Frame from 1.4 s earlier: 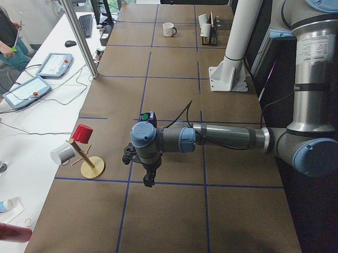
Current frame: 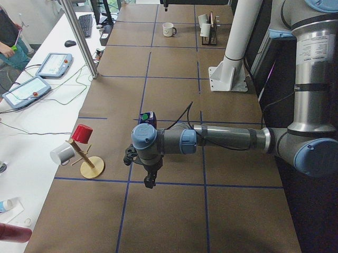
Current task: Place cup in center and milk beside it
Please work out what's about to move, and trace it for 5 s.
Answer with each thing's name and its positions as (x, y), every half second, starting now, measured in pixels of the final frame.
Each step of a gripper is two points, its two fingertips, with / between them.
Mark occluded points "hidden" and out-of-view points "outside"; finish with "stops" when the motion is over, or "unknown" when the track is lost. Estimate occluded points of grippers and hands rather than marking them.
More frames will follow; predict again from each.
white mug with black handle: (169, 30) (169, 30) (169, 30) (169, 30) (166, 31) (158, 33) (154, 48) (153, 61) (153, 65) (154, 67) (154, 68)
robot's right gripper: (166, 12)/(165, 8) (166, 21)/(165, 16) (167, 27)/(166, 23) (167, 30)/(167, 28) (167, 30)/(167, 29) (157, 32)/(157, 32) (151, 46)/(151, 46) (150, 59)/(150, 59) (151, 65)/(151, 65) (152, 67)/(151, 64) (144, 54)/(143, 48)

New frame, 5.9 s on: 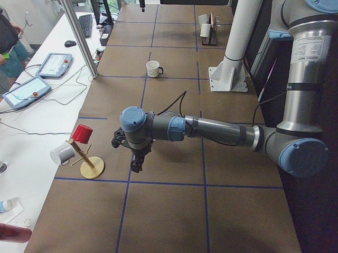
blue and white milk carton: hidden (148, 126) (148, 126) (148, 126) (148, 126) (148, 125) (147, 125) (147, 107) (146, 86) (146, 72) (149, 71)
robot's left gripper: (141, 169)/(149, 152) (138, 162)/(147, 146) (142, 139)/(147, 123) (147, 119)/(149, 105) (146, 122)/(146, 109) (146, 128)/(147, 115) (145, 126)/(146, 116) (139, 103)/(139, 98) (138, 78)/(138, 73) (147, 68)/(147, 64) (151, 69)/(151, 65)
robot's right gripper: (143, 12)/(142, 8) (164, 6)/(162, 2) (172, 5)/(170, 1) stops

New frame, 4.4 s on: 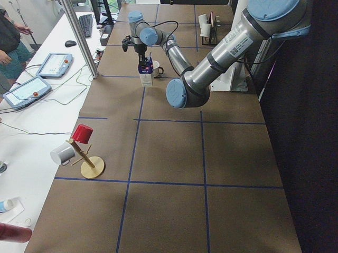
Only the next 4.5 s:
blue and white milk carton: (146, 72) (148, 71) (150, 71) stops
robot's left gripper: (144, 69)/(144, 65) (150, 68)/(150, 64) (150, 70)/(151, 64) (145, 64)/(146, 55) (135, 77)/(138, 67) (131, 117)/(137, 104) (151, 163)/(156, 146) (163, 186)/(167, 167) (168, 193)/(171, 173) (167, 194)/(171, 174)

